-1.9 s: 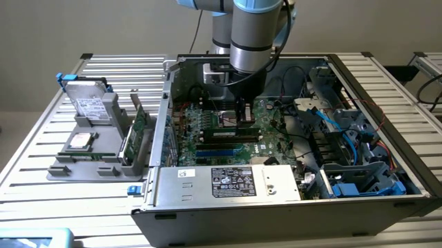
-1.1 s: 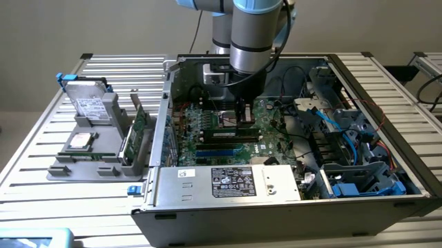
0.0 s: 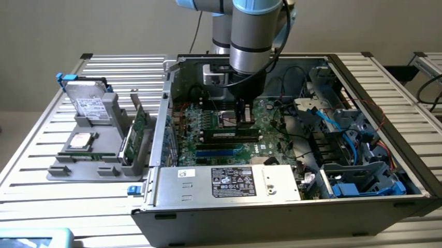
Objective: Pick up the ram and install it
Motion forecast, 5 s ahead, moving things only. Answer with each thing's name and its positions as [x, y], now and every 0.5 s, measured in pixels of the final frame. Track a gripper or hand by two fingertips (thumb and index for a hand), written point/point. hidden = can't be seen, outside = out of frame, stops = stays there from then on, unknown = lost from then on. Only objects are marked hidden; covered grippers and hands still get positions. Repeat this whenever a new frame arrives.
gripper: [239, 133]/[240, 134] [239, 133]/[240, 134] [239, 133]/[240, 134] [239, 133]/[240, 134] [239, 133]/[240, 134] [239, 133]/[240, 134] [239, 133]/[239, 134] [239, 132]/[240, 136] [240, 128]/[241, 132] [243, 126]/[244, 129] [244, 125]/[245, 128]

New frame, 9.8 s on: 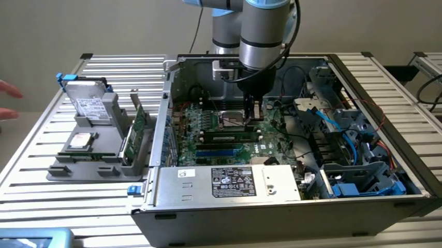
human hand: [17, 114]/[21, 96] [24, 128]/[29, 109] [27, 143]/[32, 126] [27, 159]/[32, 145] outside outside outside outside outside outside outside
gripper: [248, 131]/[249, 131] [249, 131]/[249, 131] [249, 131]/[249, 131] [249, 131]/[249, 132] [249, 132]/[249, 132] [249, 132]/[249, 132] [249, 133]/[249, 133] [249, 133]/[249, 133] [249, 132]/[249, 132] [245, 129]/[246, 129] [238, 129]/[238, 129]

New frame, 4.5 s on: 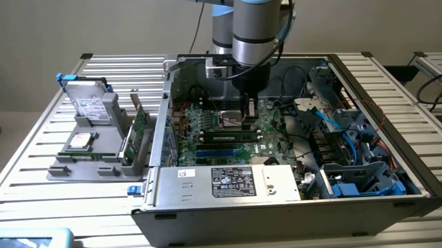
gripper: [245, 129]/[246, 129] [238, 129]/[238, 129] [229, 129]/[229, 129] [221, 129]/[221, 129] [217, 130]/[217, 130] [215, 131]/[215, 131] [214, 132]/[214, 132] stops

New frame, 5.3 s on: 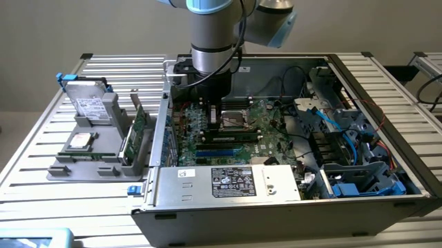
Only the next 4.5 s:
gripper: [214, 134]/[214, 135] [214, 133]/[214, 133] [216, 130]/[216, 131] [221, 129]/[221, 129] [224, 128]/[224, 128] [227, 127]/[227, 128] [230, 127]/[230, 127] [234, 127]/[234, 127] stops

